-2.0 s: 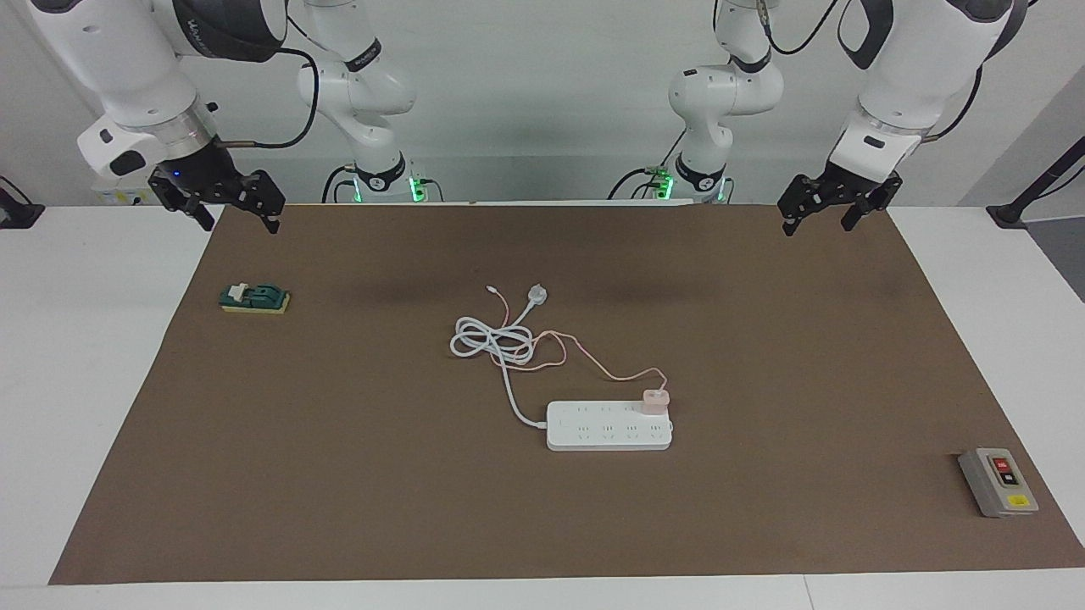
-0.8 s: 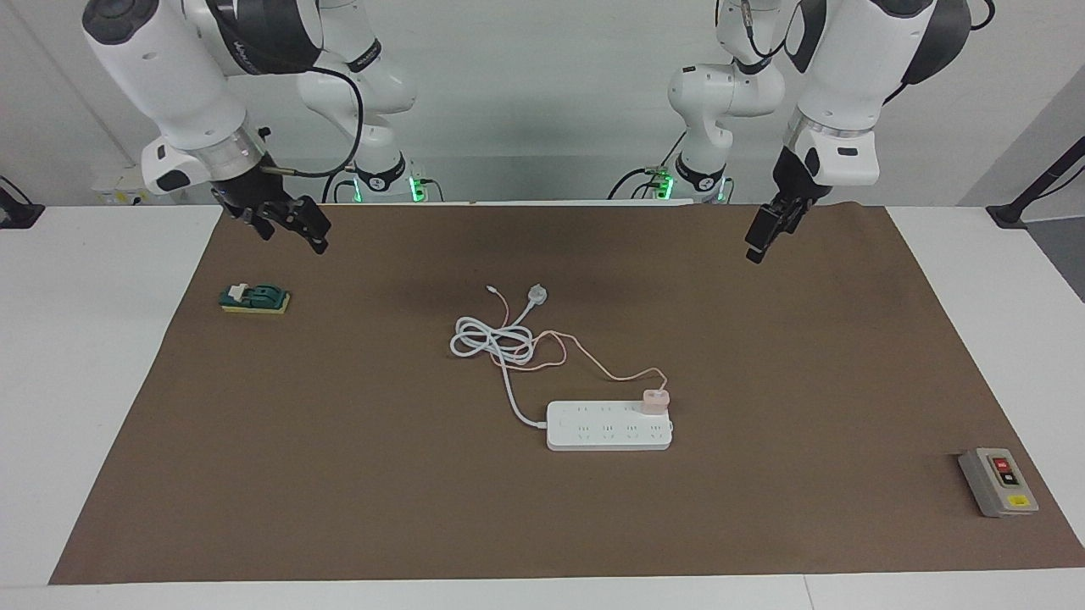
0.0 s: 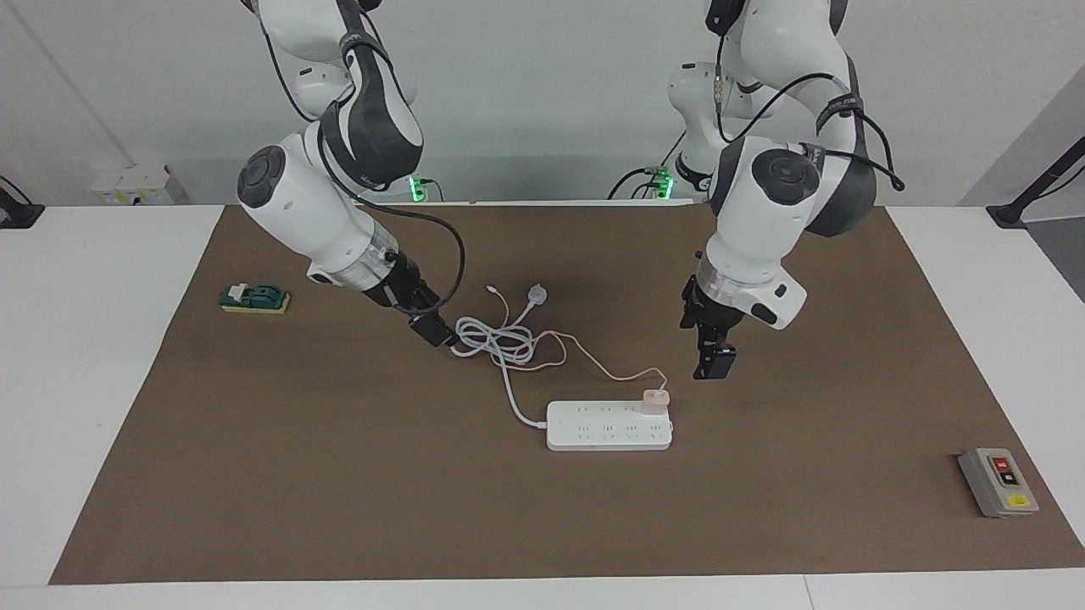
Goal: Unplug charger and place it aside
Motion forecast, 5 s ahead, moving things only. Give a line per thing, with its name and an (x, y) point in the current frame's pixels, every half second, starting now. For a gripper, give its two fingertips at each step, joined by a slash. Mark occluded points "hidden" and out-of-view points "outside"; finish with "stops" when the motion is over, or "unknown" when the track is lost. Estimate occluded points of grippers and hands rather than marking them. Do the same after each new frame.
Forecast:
robot's left gripper: (696, 388)/(678, 342) (664, 417)/(649, 371) (661, 417)/(647, 371) (654, 417)/(643, 372) (658, 422)/(646, 378) (662, 423)/(651, 382) (658, 416)/(652, 394) stops
robot's right gripper: (459, 313)/(468, 354) (530, 356)/(535, 402) (565, 383)/(566, 431) (579, 390)/(582, 437) (587, 389)/(591, 435) (581, 395)/(585, 440) (581, 399)/(585, 444) stops

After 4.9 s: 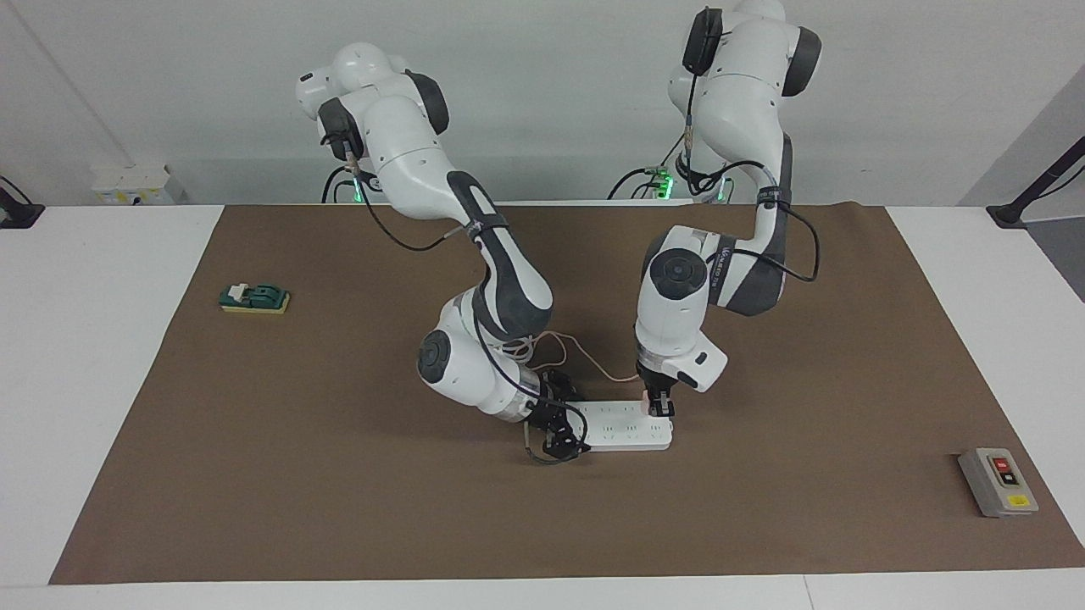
pink charger with cable: (656, 402) (656, 402) (656, 400) (659, 388) (667, 379) (709, 384) (755, 377) (787, 368) (815, 359) (863, 348) (855, 344)
robot's left gripper: (656, 413)/(653, 399) (656, 413)/(653, 399) (656, 412)/(653, 398) (663, 396)/(660, 381) (661, 390)/(664, 376) (702, 389)/(712, 379) (748, 382)/(764, 378) (784, 364)/(799, 364) (794, 352)/(821, 351) (805, 339)/(848, 338) (807, 338)/(851, 334)
robot's right gripper: (583, 405)/(587, 447) (583, 405)/(587, 447) (583, 405)/(587, 447) (583, 405)/(587, 447) (583, 405)/(587, 447) (583, 405)/(587, 447) (583, 405)/(587, 448) (583, 405)/(586, 450) (582, 405)/(586, 450) (572, 403)/(575, 449) (511, 406)/(506, 457)

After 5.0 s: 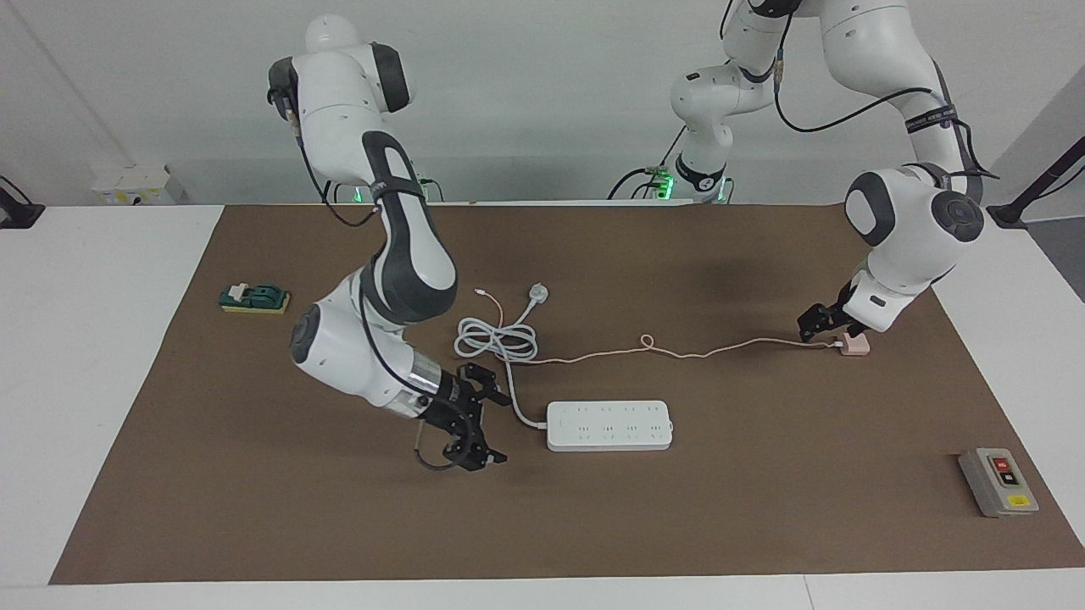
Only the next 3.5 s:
robot's left gripper: (806, 339)/(850, 334) (787, 331)/(835, 323) (781, 273)/(832, 264) (779, 247)/(829, 237) (791, 236)/(842, 225) (787, 235)/(839, 225) (790, 235)/(841, 225) (780, 234)/(831, 227)
robot's right gripper: (503, 404)/(498, 456) (416, 370)/(406, 423) (344, 314)/(355, 357) (269, 289)/(315, 307) (207, 235)/(271, 236) (214, 201)/(277, 201) stops

